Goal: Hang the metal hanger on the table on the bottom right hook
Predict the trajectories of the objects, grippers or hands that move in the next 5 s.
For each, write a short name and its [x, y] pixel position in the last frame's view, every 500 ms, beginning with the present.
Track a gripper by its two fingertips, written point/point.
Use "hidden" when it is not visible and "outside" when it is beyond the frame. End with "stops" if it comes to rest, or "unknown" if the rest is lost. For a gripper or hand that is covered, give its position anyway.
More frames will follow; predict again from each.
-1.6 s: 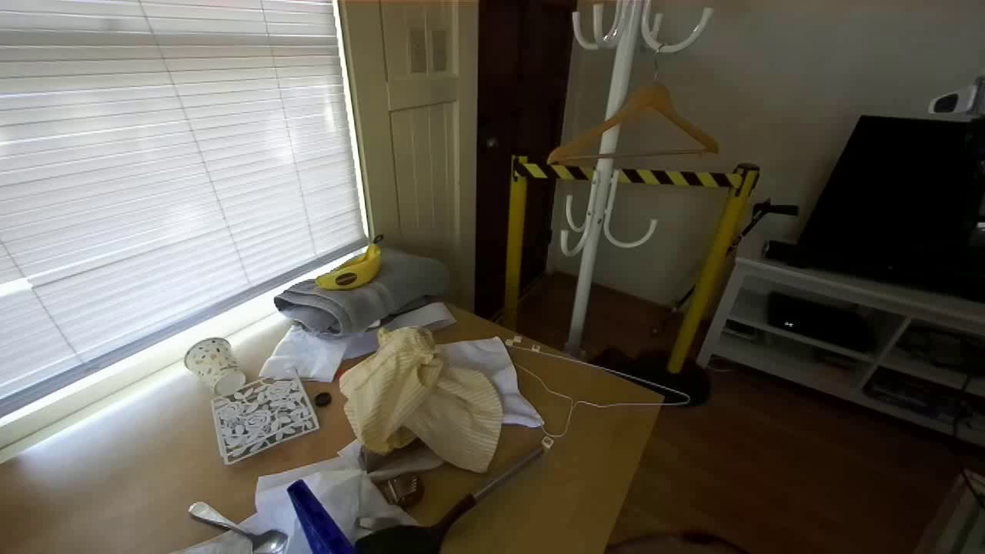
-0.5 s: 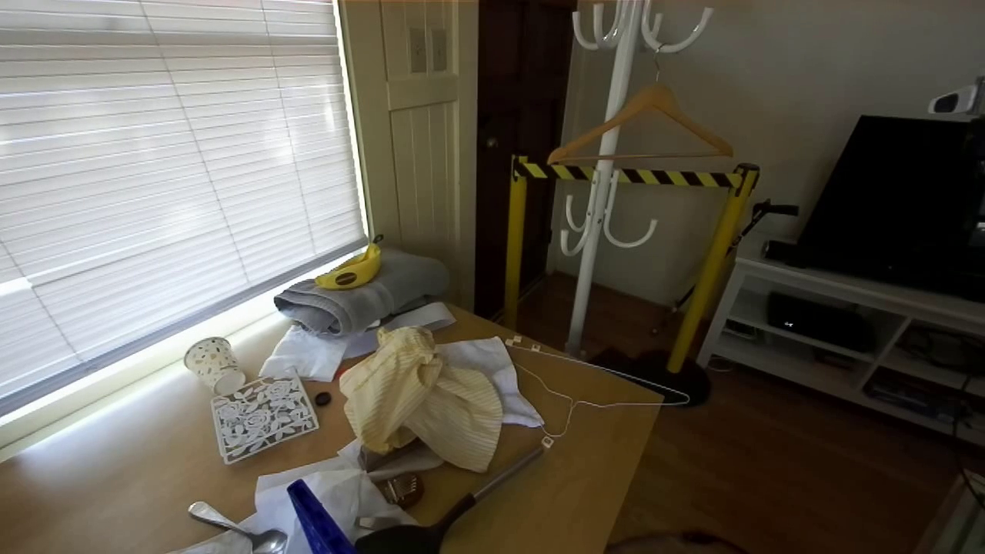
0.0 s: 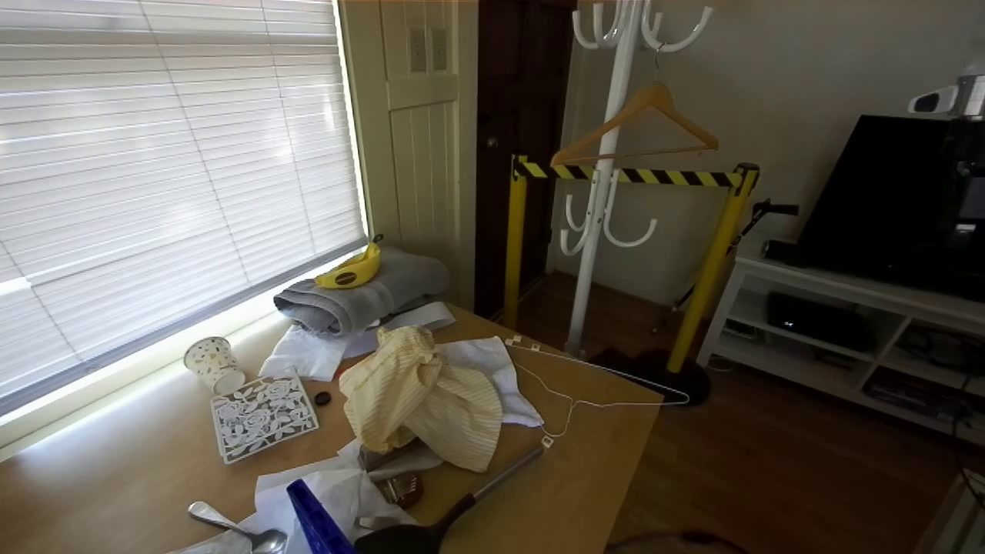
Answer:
gripper: [949, 229]/[955, 247] [819, 250]/[834, 283] [734, 307]/[746, 343] [723, 330]/[733, 365] [693, 353]/[688, 384] [669, 378]/[659, 408] [652, 380]/[637, 407] [621, 386]/[607, 413] [611, 388]/[601, 418] [606, 391]/[597, 421] [601, 397]/[593, 424]

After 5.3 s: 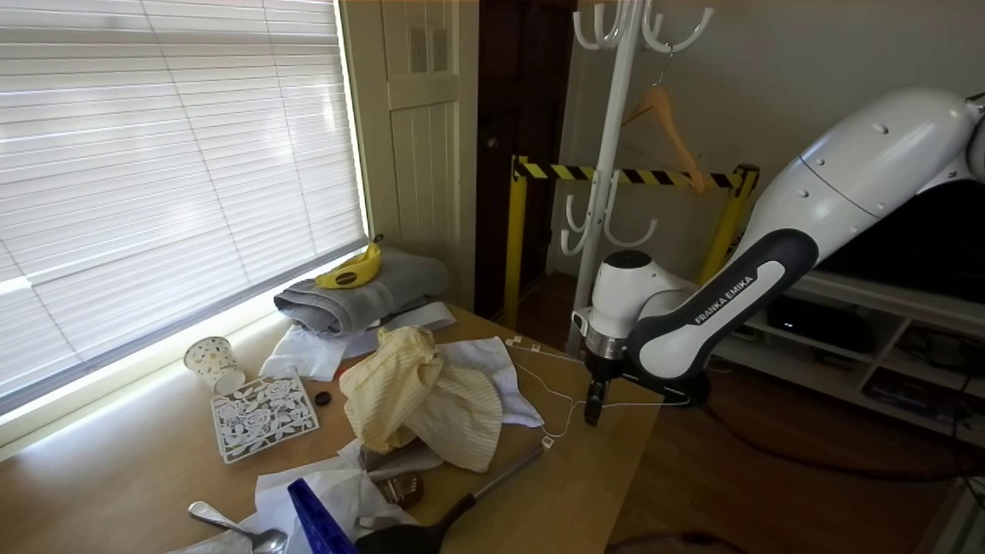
white wire hanger: [593, 386] [593, 386] [592, 386] [590, 380] [592, 359] [594, 338] [605, 327] [616, 316] [628, 305] [649, 319] [667, 332]
gripper: [597, 398]/[590, 422] [590, 399]/[586, 411] [587, 404]/[587, 405] [582, 398]/[582, 399] [577, 379]/[576, 379] [582, 356]/[581, 357] [583, 343]/[582, 344] [573, 333]/[572, 334] [603, 323]/[603, 324] [642, 323]/[641, 323] [646, 351]/[645, 351]

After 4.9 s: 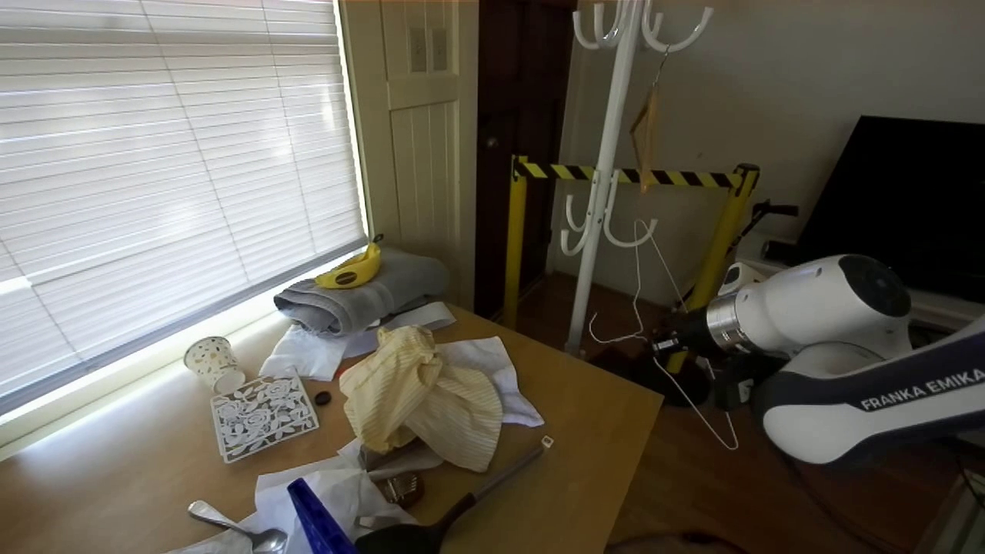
white wire hanger: [666, 331] [668, 335] [665, 332] [667, 349] [673, 357] [678, 362] [679, 353] [682, 322] [675, 293] [658, 279] [654, 287]
gripper: [646, 349]/[645, 349] [646, 338]/[645, 338] [647, 326]/[646, 326] [647, 333]/[646, 333] [655, 342]/[654, 341] [660, 336]/[659, 336] [660, 335]/[660, 335] [678, 300]/[677, 299] [671, 278]/[670, 278] [649, 266]/[649, 265] [656, 274]/[656, 274]

